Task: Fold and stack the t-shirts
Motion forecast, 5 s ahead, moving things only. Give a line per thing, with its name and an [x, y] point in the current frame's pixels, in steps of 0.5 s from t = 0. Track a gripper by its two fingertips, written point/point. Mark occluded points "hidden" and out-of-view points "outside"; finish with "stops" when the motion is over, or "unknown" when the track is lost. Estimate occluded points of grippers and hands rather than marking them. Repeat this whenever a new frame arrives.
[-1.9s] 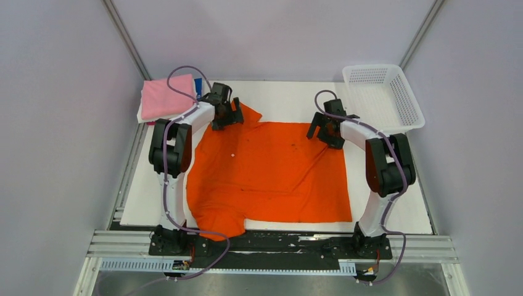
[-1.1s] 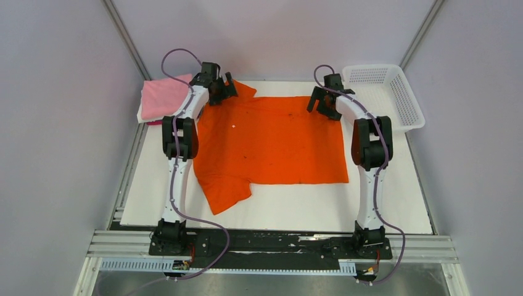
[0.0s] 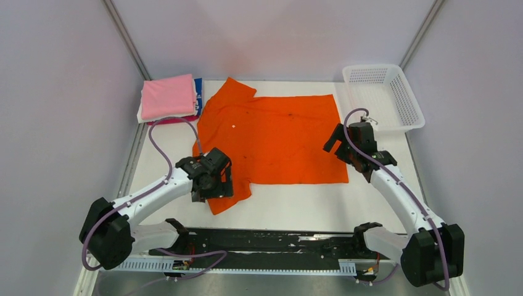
orange t-shirt: [264, 142] [264, 142] [264, 142] [263, 143] [263, 145] [263, 144] [265, 141] [265, 136] [263, 130] stops
robot's left gripper: [205, 200]/[229, 196] [211, 211]/[226, 207] [222, 210]/[222, 210] [219, 214]/[219, 214] [219, 214]/[219, 214] [221, 208]/[221, 208] [235, 182]/[235, 182] [228, 148]/[228, 148] [221, 132]/[221, 132] [221, 121]/[222, 121] [212, 118]/[230, 109]
robot's right gripper: [326, 145]/[347, 157] [324, 152]/[345, 163] [325, 153]/[346, 164] [337, 172]/[353, 187] [339, 179]/[347, 186] [342, 179]/[342, 179] [337, 171]/[338, 171] [336, 163]/[337, 163] [339, 151]/[340, 152] [339, 140]/[341, 142] [329, 130]/[348, 142]

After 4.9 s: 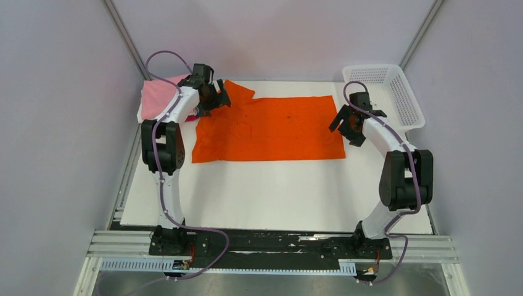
orange t-shirt: [264, 128] [264, 128] [266, 138] [269, 164] [267, 178] stops
robot's left gripper: [212, 115]/[230, 106] [220, 142]/[238, 134] [219, 155]/[237, 148] [217, 184]/[237, 178] [212, 200]/[232, 192] [213, 157]/[234, 151] [217, 119]/[237, 115] [220, 122]/[235, 120] [225, 123]/[230, 122] stops
robot's right gripper: [332, 131]/[349, 142] [303, 137]/[323, 145] [309, 153]/[329, 162] [311, 189]/[331, 201] [314, 198]/[334, 212] [320, 166]/[340, 180] [322, 161]/[344, 173] [324, 162]/[346, 173] [325, 162]/[347, 174] [326, 144]/[348, 155] [322, 134]/[340, 141]

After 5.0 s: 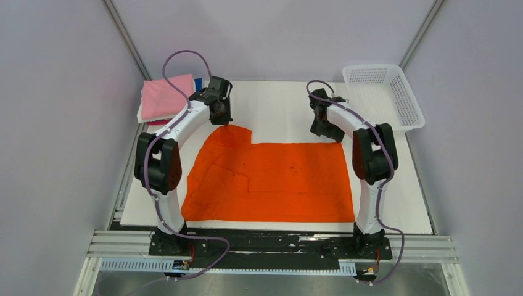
orange t-shirt: [266, 180] [266, 181] [266, 181] [267, 184] [269, 191] [269, 194] [269, 195] [269, 195] [271, 190] [274, 171] [276, 162]
robot's left gripper: [226, 123]/[226, 123] [225, 129]/[225, 129] [225, 130]/[225, 130] [224, 139]/[224, 139] [214, 160]/[214, 160] [208, 182]/[208, 182] [206, 206]/[212, 204] [205, 201]/[227, 193] [212, 182]/[231, 171] [247, 116]/[263, 107] [289, 97]/[298, 88]
robot's right gripper: [323, 135]/[340, 141] [332, 143]/[344, 147] [339, 147]/[340, 147] [338, 148]/[339, 148] [340, 160]/[340, 160] [337, 165]/[338, 165] [340, 171]/[345, 173] [334, 168]/[358, 179] [299, 168]/[319, 176] [285, 191]/[303, 195] [267, 208]/[284, 207]

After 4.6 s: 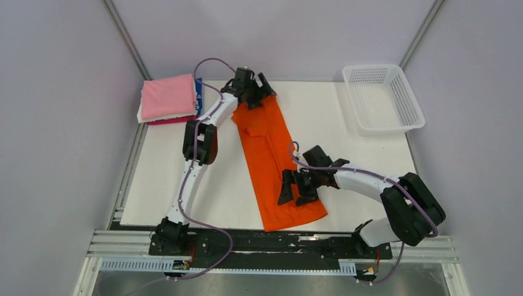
orange t-shirt: [275, 164] [277, 162] [279, 159] [280, 157] [280, 157] [280, 158] [279, 159] [279, 154] [278, 143] [278, 136] [277, 132]
robot's left gripper: [262, 106]/[276, 96] [288, 97]/[297, 87] [269, 82]/[285, 74] [248, 157]/[270, 155] [237, 208]/[253, 206] [246, 211]/[256, 210] [252, 219]/[252, 219] [262, 206]/[262, 206] [260, 166]/[260, 166] [252, 140]/[252, 140] [252, 133]/[252, 133]
robot's right gripper: [278, 203]/[296, 204] [267, 207]/[284, 205] [281, 183]/[301, 182] [306, 202]/[326, 210] [313, 212]/[322, 217] [307, 216]/[310, 217] [306, 218]/[307, 218] [302, 209]/[302, 209] [302, 168]/[303, 168] [304, 144]/[304, 145] [303, 136]/[304, 136]

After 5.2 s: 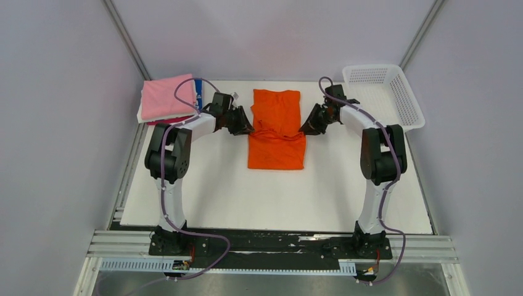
orange t-shirt: [277, 130] [277, 130] [277, 130] [277, 132] [275, 138] [266, 144] [264, 143] [264, 140] [262, 137] stops
robot's left gripper: [249, 132]/[254, 130] [239, 133]/[254, 126] [238, 173]/[253, 168] [252, 166]/[256, 164] [250, 173]/[250, 173] [244, 156]/[244, 156] [235, 136]/[235, 136] [237, 120]/[237, 120] [240, 120]/[240, 120] [229, 114]/[242, 103] [243, 116]/[256, 106]
robot's right gripper: [301, 130]/[304, 133] [301, 133]/[314, 143] [300, 168]/[309, 173] [299, 166]/[302, 168] [299, 168]/[300, 168] [292, 153]/[293, 154] [293, 137]/[293, 138] [295, 122]/[295, 122] [294, 119]/[294, 120] [292, 112]/[300, 124] [270, 107]/[279, 117]

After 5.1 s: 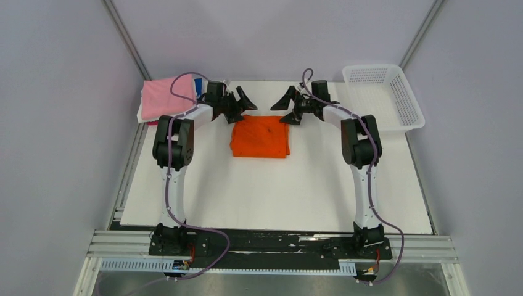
orange t-shirt: [261, 137] [261, 137] [261, 137] [261, 137] [261, 137] [262, 137] [264, 137] [253, 133] [219, 118] [195, 101] [186, 83]
robot's left gripper: [243, 118]/[256, 108] [239, 119]/[253, 109] [240, 130]/[255, 123] [241, 152]/[255, 144] [227, 142]/[245, 135] [225, 143]/[244, 137] [240, 138]/[252, 135] [237, 129]/[237, 129] [197, 104]/[197, 104] [184, 85]/[184, 85] [176, 64]/[176, 64]
robot's right gripper: [273, 108]/[281, 120] [275, 108]/[283, 120] [266, 117]/[276, 125] [271, 144]/[282, 156] [284, 131]/[296, 138] [322, 136]/[341, 146] [330, 139]/[351, 149] [333, 140]/[353, 151] [337, 140]/[357, 152] stops

